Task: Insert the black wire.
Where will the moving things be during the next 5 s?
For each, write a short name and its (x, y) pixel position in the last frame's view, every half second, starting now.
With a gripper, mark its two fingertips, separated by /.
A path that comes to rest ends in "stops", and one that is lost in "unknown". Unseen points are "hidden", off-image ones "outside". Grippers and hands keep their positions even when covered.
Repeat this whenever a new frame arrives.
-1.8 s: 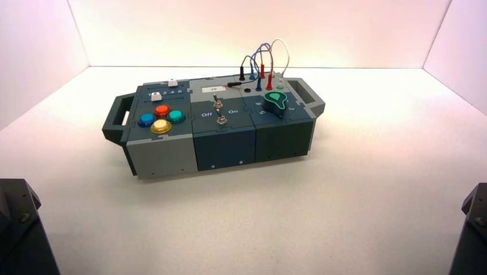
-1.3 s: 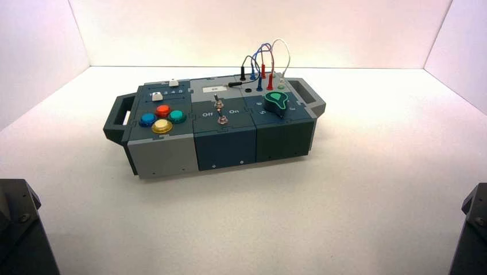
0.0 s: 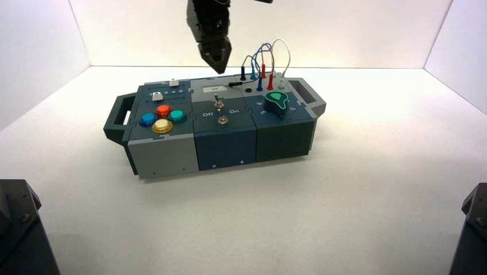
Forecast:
black robot gripper: (221, 74)/(220, 72) (231, 84)/(231, 82) (236, 84)/(236, 81) (241, 84)/(241, 80) (243, 85)/(242, 80) (241, 88)/(240, 82) (238, 91)/(237, 84) stops

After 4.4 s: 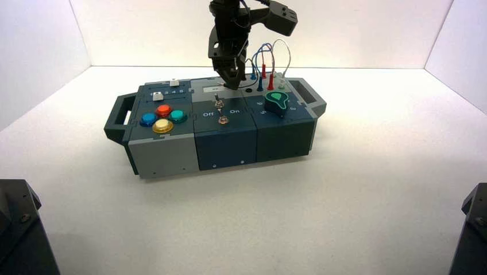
black robot gripper: (235, 90)/(234, 84) (236, 89)/(235, 85) (239, 87)/(238, 85) (240, 86)/(240, 84) (239, 83)/(239, 81) (237, 79)/(237, 76) (236, 83)/(235, 78) (235, 88)/(234, 82) stops

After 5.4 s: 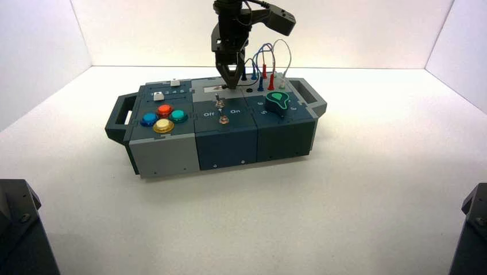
black wire plug: (228, 87) (234, 87) (239, 87) (241, 85) (237, 81) (236, 74) (248, 70) (248, 70) (249, 69) (252, 73) (252, 79)
black robot gripper: (232, 89)/(232, 86) (238, 89)/(238, 86) (244, 88)/(244, 85) (247, 86)/(246, 83) (243, 81)/(243, 77) (243, 72)/(242, 70) (254, 66)/(253, 64) (254, 66)/(253, 64) (253, 66)/(253, 64) (256, 70)/(255, 68) (255, 76)/(254, 74)

